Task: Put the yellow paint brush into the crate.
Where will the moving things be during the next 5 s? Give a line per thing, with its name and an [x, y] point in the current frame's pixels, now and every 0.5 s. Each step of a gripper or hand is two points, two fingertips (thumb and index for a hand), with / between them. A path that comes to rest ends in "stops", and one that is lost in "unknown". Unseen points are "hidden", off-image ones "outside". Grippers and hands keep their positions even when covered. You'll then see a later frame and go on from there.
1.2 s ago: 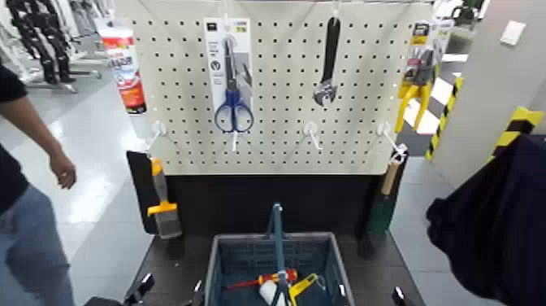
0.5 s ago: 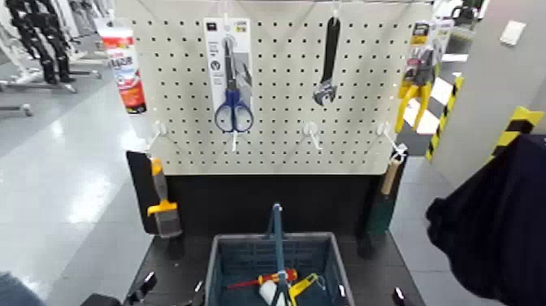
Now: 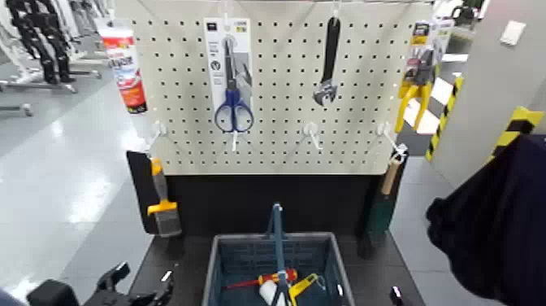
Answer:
robot's left gripper: [129, 269]/[172, 279] [100, 244]/[142, 258] [97, 218]/[134, 236] [104, 202]/[136, 221] [119, 191]/[146, 210] [134, 183]/[158, 203] [146, 180]/[168, 199] [158, 178]/[174, 191] [167, 182]/[170, 184] [169, 181]/[171, 183] [173, 179]/[176, 180]

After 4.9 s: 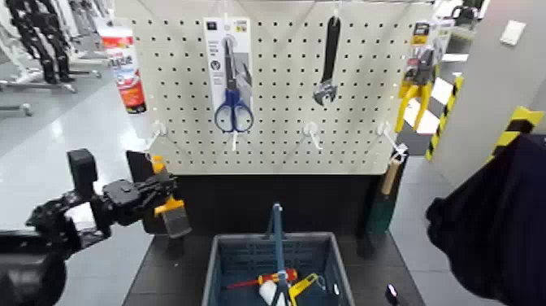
yellow paint brush: [169, 199] [171, 193] [183, 197] [198, 203] [213, 209] [238, 235] [262, 254] [265, 265] [253, 276] [240, 282] [236, 280]
human hand: outside outside outside outside outside outside outside outside [0, 198]/[5, 206] [9, 194]/[21, 201] [2, 197]/[11, 204]
robot's left gripper: [173, 180]/[175, 181] [173, 173]/[176, 174] [181, 165]/[183, 167] [190, 164]/[192, 166] [212, 184]/[214, 186] [236, 212]/[238, 213] [262, 232]/[264, 233] [268, 238]/[273, 240] [255, 232]/[274, 242] [231, 223]/[256, 236] [197, 206]/[232, 219]

